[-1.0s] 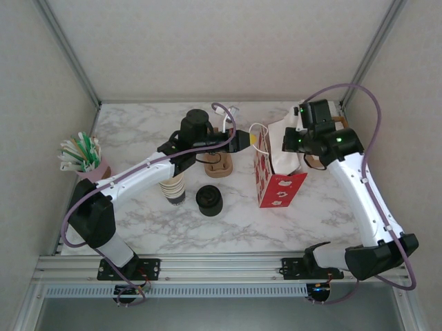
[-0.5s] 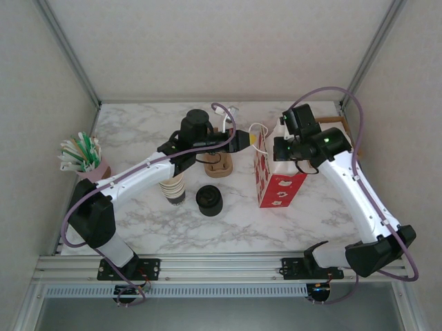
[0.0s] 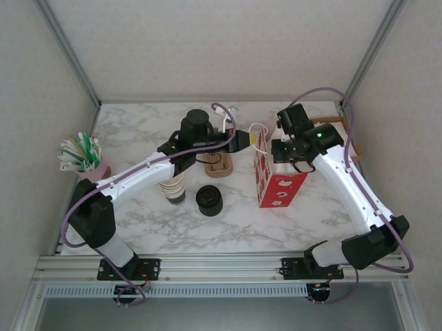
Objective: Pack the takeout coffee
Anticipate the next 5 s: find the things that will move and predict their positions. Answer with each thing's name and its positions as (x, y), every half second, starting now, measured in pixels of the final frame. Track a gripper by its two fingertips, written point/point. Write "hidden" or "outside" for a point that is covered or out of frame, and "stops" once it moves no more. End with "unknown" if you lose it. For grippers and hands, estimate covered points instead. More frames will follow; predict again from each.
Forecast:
white paper napkin: (279, 151) (278, 151) (277, 152) (277, 152) (277, 152) (277, 152) (277, 152) (277, 152) (271, 153) (262, 156) (256, 159)
red patterned paper bag: (280, 164) (280, 164) (280, 164) (280, 164) (280, 164) (280, 164) (280, 164) (280, 164) (275, 165) (267, 166) (261, 168)
robot's left gripper: (255, 139)/(255, 139) (254, 140)/(254, 140) (252, 140)/(256, 140) (248, 137)/(260, 137) (228, 136)/(242, 137) (225, 153)/(235, 153) (242, 158)/(246, 157) (250, 159)/(253, 159) (248, 159)/(250, 158) (244, 160)/(245, 160) (234, 156)/(238, 155)
robot's right gripper: (279, 154)/(281, 154) (281, 145)/(288, 145) (280, 139)/(292, 139) (288, 150)/(312, 152) (306, 169)/(331, 174) (312, 176)/(337, 184) (326, 178)/(345, 191) (314, 171)/(323, 182) (290, 167)/(299, 177) (279, 168)/(289, 178) (280, 176)/(292, 185)

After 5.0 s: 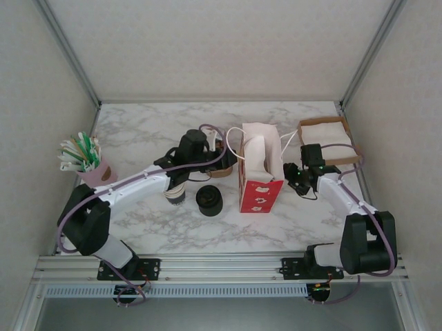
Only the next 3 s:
robot's left gripper: (235, 156)/(238, 156) (188, 135)/(206, 129) (129, 153)/(148, 139) (123, 161)/(145, 153) (122, 158)/(146, 154) (121, 159)/(145, 155) (119, 160)/(143, 155)
robot's right gripper: (280, 176)/(291, 185) (294, 168)/(315, 181) (302, 162)/(325, 172) (302, 163)/(325, 170) (297, 162)/(320, 168) (292, 160)/(315, 163) (291, 159)/(314, 162)

